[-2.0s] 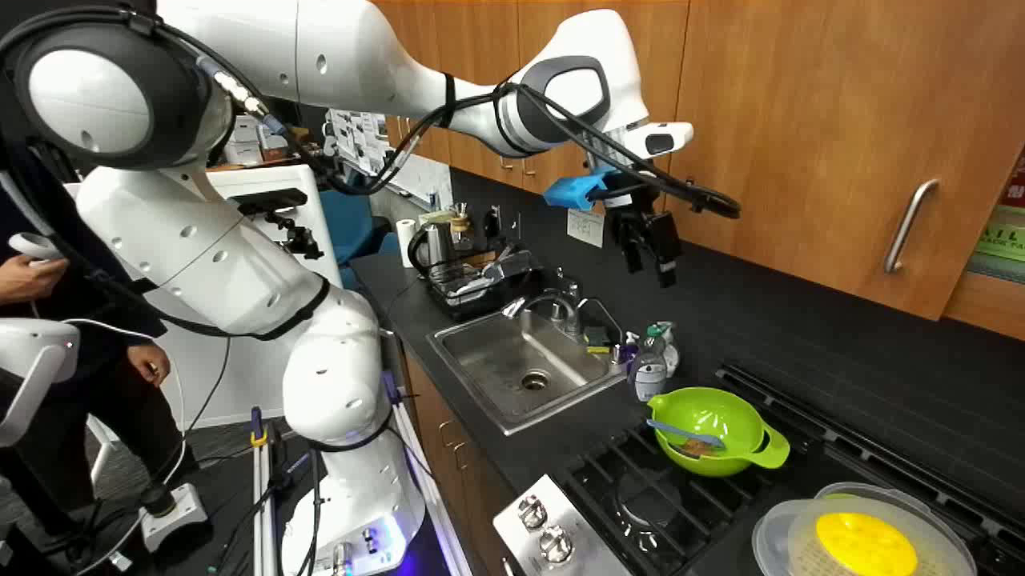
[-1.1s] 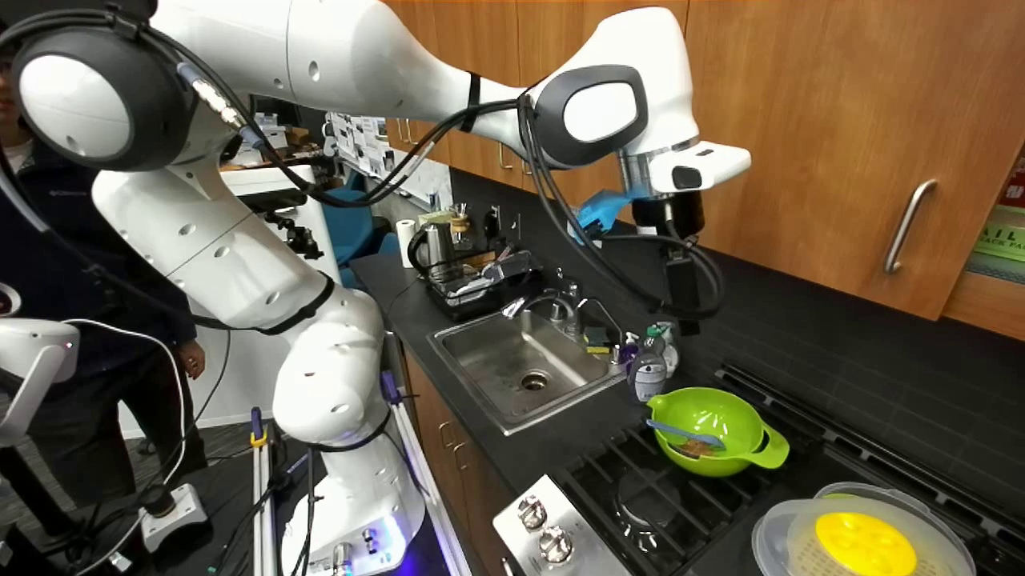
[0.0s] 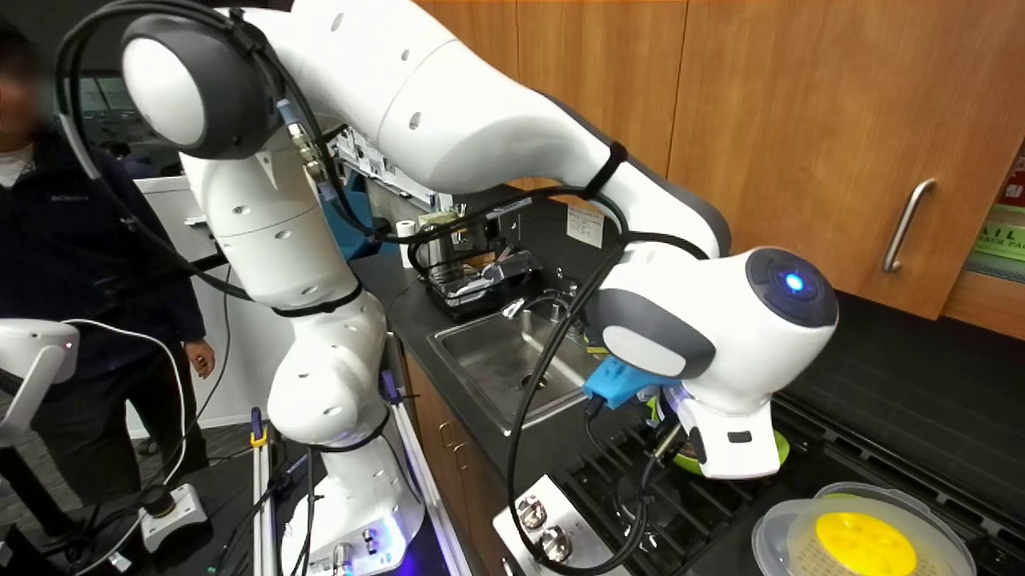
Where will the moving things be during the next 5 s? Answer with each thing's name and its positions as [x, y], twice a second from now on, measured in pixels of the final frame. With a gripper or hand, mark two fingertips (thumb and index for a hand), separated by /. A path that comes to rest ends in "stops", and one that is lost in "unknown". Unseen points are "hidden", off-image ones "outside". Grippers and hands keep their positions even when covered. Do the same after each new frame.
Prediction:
human hand (holding controller) on the left: outside outside [144, 256]/[168, 262] [127, 291]/[149, 301] [108, 331]/[126, 344] [95, 335]/[110, 347] [82, 333]/[94, 344] [62, 315]/[78, 327] [59, 309]/[80, 319] [58, 305]/[84, 312] [60, 292]/[84, 302]
gripper: [643, 470]/[675, 423] [643, 488]/[678, 443] [646, 486]/[681, 441] [704, 437]/[752, 391] [765, 473]/[844, 441] [742, 519]/[820, 514] outside outside [806, 574]/[896, 559] [695, 547]/[765, 511] [685, 552]/[737, 492]

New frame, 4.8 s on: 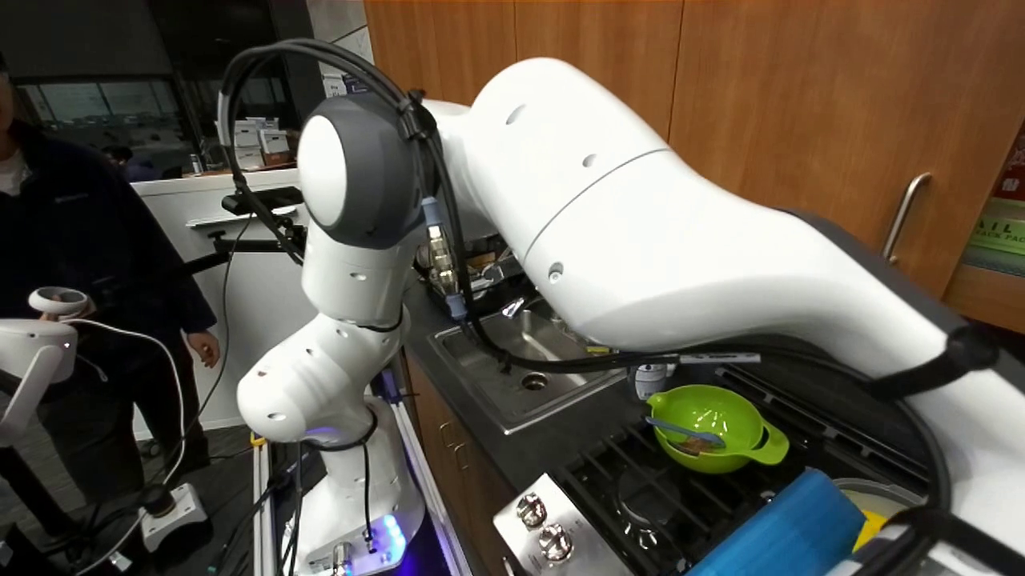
human hand (holding controller) on the left: [58, 304]/[87, 310] [64, 274]/[81, 288] [85, 253]/[99, 270] [76, 276]/[93, 289] [67, 299]/[86, 308] [69, 310]/[86, 318] [83, 320]/[99, 328] [94, 328]/[109, 336] [87, 313]/[100, 323] [115, 229]/[129, 242] [148, 239]/[164, 249]
human hand (empty) on the right: [192, 349]/[207, 368] [197, 355]/[210, 373] [197, 355]/[210, 374] [198, 355]/[211, 374] [199, 355]/[211, 373] [197, 357]/[210, 374] [197, 356]/[210, 374] [199, 355]/[212, 373] [233, 351]/[244, 370] [285, 336]/[293, 352] outside
gripper: [679, 545]/[740, 496] [687, 553]/[738, 492] outside/[734, 506] [770, 557]/[800, 478] [833, 563]/[876, 488] outside/[847, 535] outside/[856, 552] outside/[874, 559] outside/[900, 571] outside/[899, 564] outside/[894, 561]

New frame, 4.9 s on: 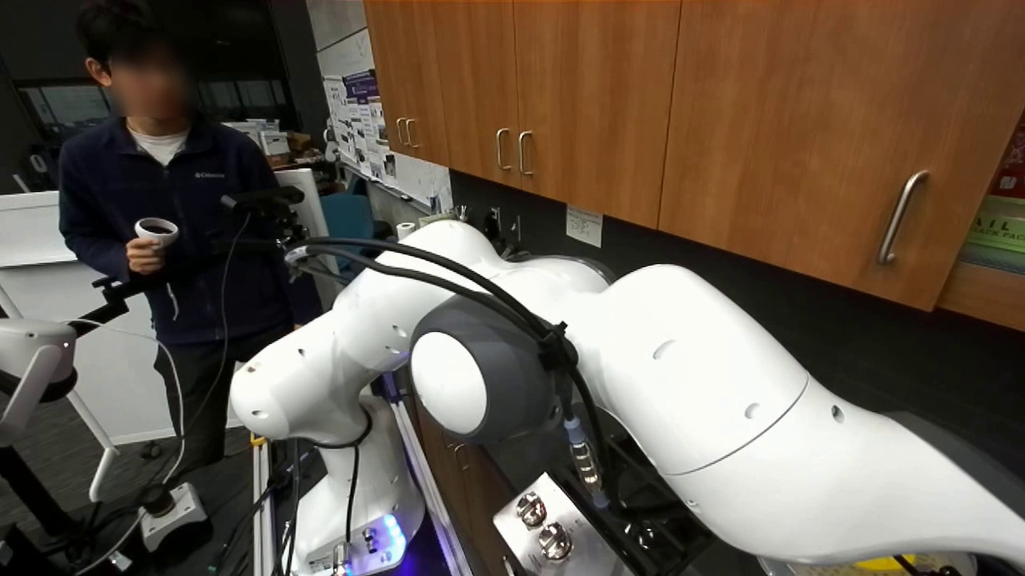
translucent lid with yellow centre: [868, 542] hidden hidden hidden [852, 539] [851, 539] [849, 536] hidden hidden hidden [847, 536]
clear bowl with yellow strainer basket: [862, 550] hidden hidden hidden [847, 546] [846, 545] [842, 542] hidden hidden hidden [841, 542]
human hand (holding controller) on the left: [151, 238]/[167, 248] [134, 242]/[150, 255] [120, 244]/[137, 259] [119, 244]/[137, 255] [123, 242]/[140, 253] [115, 217]/[131, 228] [84, 137]/[99, 146] [58, 74]/[75, 86] [74, 58]/[91, 68] [124, 119]/[142, 132] [50, 148]/[72, 162]
gripper: outside/[892, 561] outside outside outside outside/[851, 554] outside/[860, 562] outside outside outside [651, 525]/[707, 454] [645, 442]/[678, 377]

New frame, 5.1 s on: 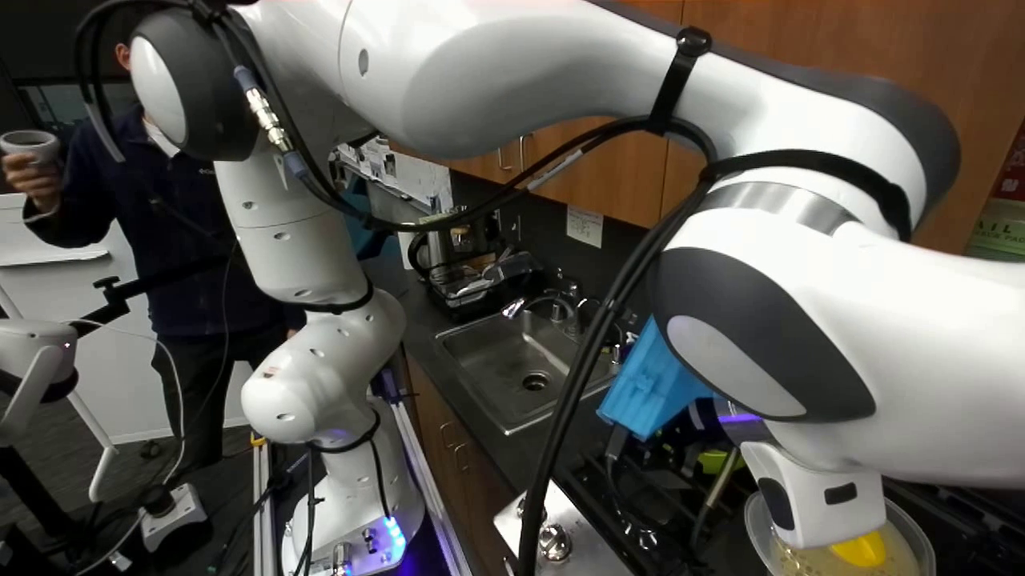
human hand (holding controller) on the left: [27, 154]/[51, 168] [74, 148]/[92, 162] [96, 214]/[115, 230] [87, 213]/[111, 230] [84, 214]/[105, 233] [82, 215]/[100, 235] [82, 216]/[102, 236] [117, 234]/[144, 249] [159, 248]/[181, 256] [118, 260]/[138, 266] [74, 264]/[96, 272]
human hand (empty) on the right: [288, 339]/[296, 357] [288, 339]/[296, 357] [285, 341]/[293, 358] [284, 341]/[293, 358] [284, 341]/[293, 358] [284, 341]/[293, 358] [284, 341]/[293, 358] [283, 341]/[292, 358] [272, 337]/[283, 357] [248, 340]/[262, 360] [234, 346]/[248, 365]
gripper: [646, 447]/[680, 381] [663, 411]/[681, 359] [681, 419]/[710, 385] [653, 459]/[686, 434] [662, 461]/[701, 439] [675, 471]/[726, 464] [669, 481]/[726, 487] [686, 484]/[746, 491] [717, 459]/[778, 457] [806, 452]/[878, 436] [826, 525]/[916, 523]

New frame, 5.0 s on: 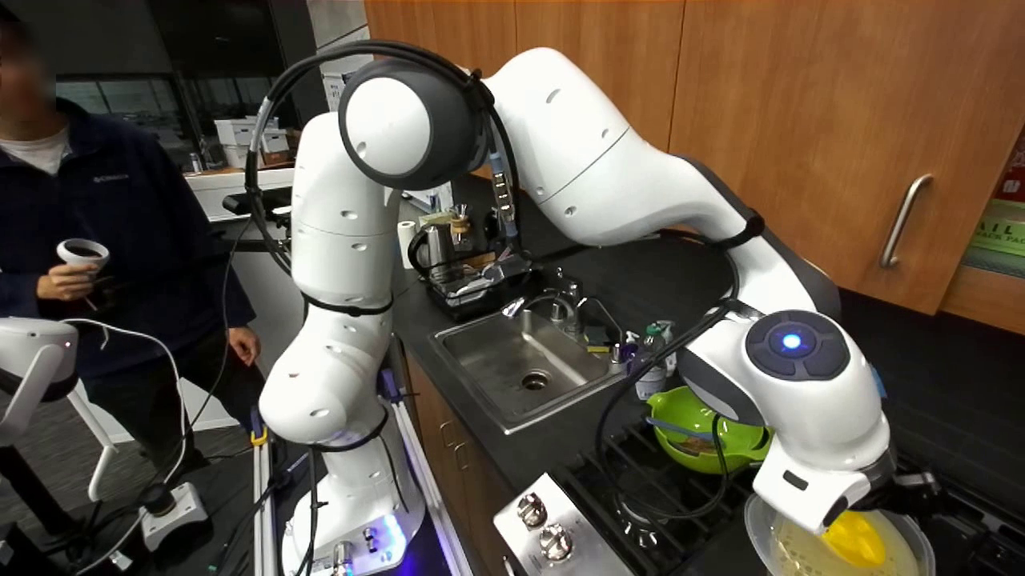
human hand (holding controller) on the left: [74, 264]/[96, 272] [57, 237]/[77, 244] [66, 224]/[87, 232] [64, 225]/[85, 233] [62, 226]/[83, 234] [77, 242]/[99, 248] [84, 253]/[106, 259] [81, 257]/[104, 265] [84, 261]/[107, 269] [87, 264]/[111, 272] [90, 266]/[114, 274]
gripper: [826, 525]/[916, 523] [817, 570]/outside [776, 549]/[865, 565] [737, 520]/[817, 541] [706, 504]/[777, 530] [705, 503]/[776, 526] [736, 516]/[814, 534] [740, 532]/[818, 551] stops

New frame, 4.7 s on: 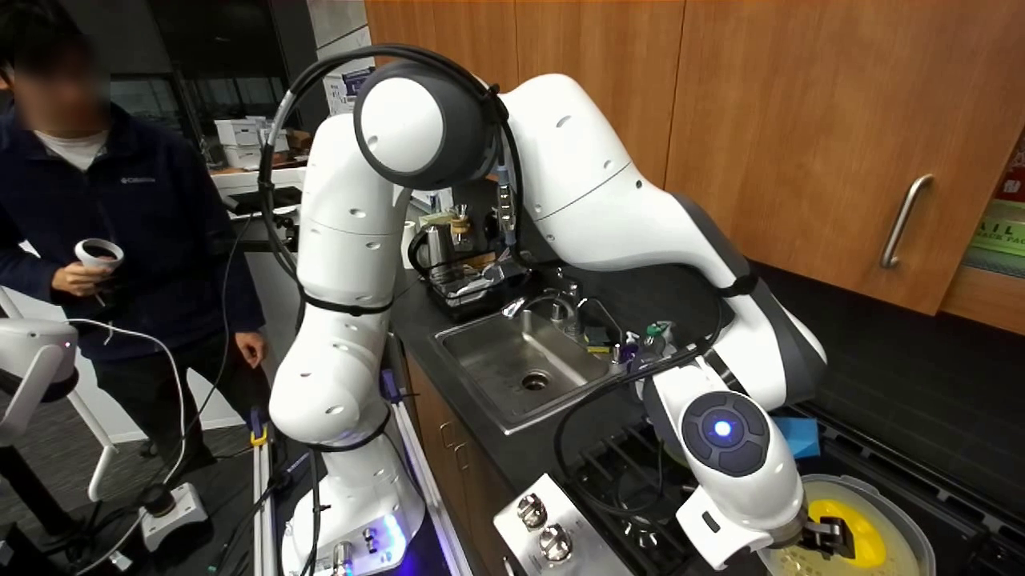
translucent lid with yellow centre: [847, 534] [849, 534] [850, 533] [857, 530] [861, 526] [863, 524] [863, 523] [870, 520] [878, 516] stops
clear bowl with yellow strainer basket: [841, 542] [842, 542] [842, 541] [847, 540] [851, 538] [853, 538] [854, 538] [857, 537] stops
gripper: [745, 534]/[821, 550] [746, 537]/[822, 553] [755, 547]/[833, 564] [778, 558]/[861, 574] [790, 554]/[874, 568] [794, 550]/[879, 564] [794, 551]/[879, 565] [798, 551]/[881, 564] [822, 556]/[864, 563] [813, 553]/[877, 564] [803, 549]/[890, 564]

